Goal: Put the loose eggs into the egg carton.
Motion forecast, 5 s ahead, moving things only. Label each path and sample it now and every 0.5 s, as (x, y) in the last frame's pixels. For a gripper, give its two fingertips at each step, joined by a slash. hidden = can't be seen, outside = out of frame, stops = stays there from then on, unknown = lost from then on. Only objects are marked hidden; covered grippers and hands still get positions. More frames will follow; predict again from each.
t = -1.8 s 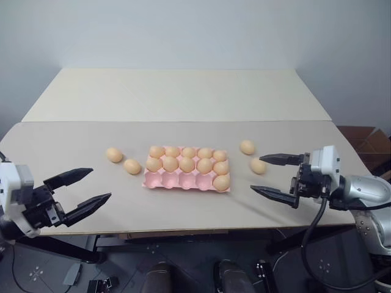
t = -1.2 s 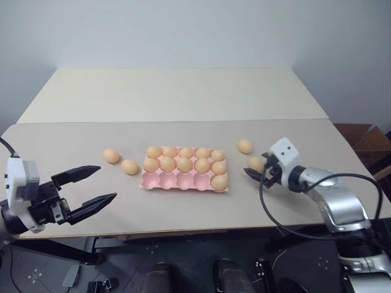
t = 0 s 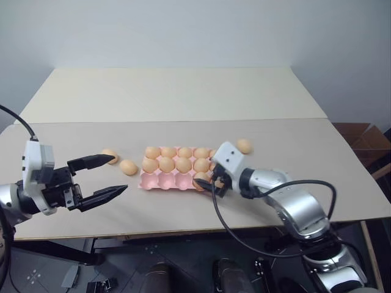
brown egg: (244, 146) (244, 146) (244, 146) (244, 146) (240, 140) (185, 162) (180, 179) (181, 179) (185, 179) stops
brown egg: (111, 156) (111, 156) (111, 156) (111, 156) (108, 157) (108, 157) (108, 157) (108, 157) (112, 155) (112, 155) (114, 149)
left gripper: (115, 157)/(128, 186) (113, 158)/(126, 186) (107, 159)/(116, 190) (107, 148)/(120, 176) (109, 151)/(121, 180) (104, 153)/(117, 181) (104, 153)/(117, 181) (87, 164)/(101, 190) (76, 165)/(98, 184) (84, 146)/(109, 154) (97, 135)/(119, 140)
right gripper: (211, 164)/(193, 179) (268, 150)/(251, 170) (274, 154)/(257, 173) (253, 137)/(236, 148) (246, 132)/(232, 142) (194, 154)/(177, 167) (188, 167)/(169, 179) (236, 142)/(222, 168) (246, 150)/(236, 178) (246, 150)/(236, 178) (245, 147)/(235, 175)

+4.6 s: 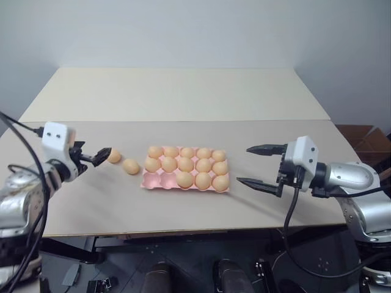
brown egg: (112, 155) (114, 147) (115, 136) (132, 145) (152, 162) (167, 176) (168, 179) stops
left gripper: (86, 142)/(112, 148) (100, 133)/(121, 139) (113, 126)/(128, 133) (139, 136)/(148, 147) (161, 152)/(166, 167) (173, 158)/(176, 178) (142, 138)/(152, 165) (87, 172)/(102, 197) (101, 163)/(118, 181) (115, 153)/(134, 165) (130, 154)/(143, 165)
right gripper: (246, 150)/(236, 178) (245, 146)/(234, 174) (245, 142)/(232, 169) (245, 143)/(233, 170) (246, 153)/(237, 184) (246, 162)/(242, 194) (247, 161)/(243, 194) (247, 160)/(243, 192) (248, 155)/(242, 186) (249, 150)/(241, 181) (249, 148)/(240, 179)

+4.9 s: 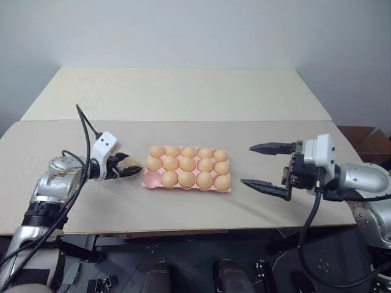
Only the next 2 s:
brown egg: (131, 165) (131, 151) (152, 178) stops
left gripper: (130, 156)/(143, 167) (131, 144)/(143, 156) (154, 160)/(162, 183) (119, 154)/(132, 178) (81, 162)/(100, 184)

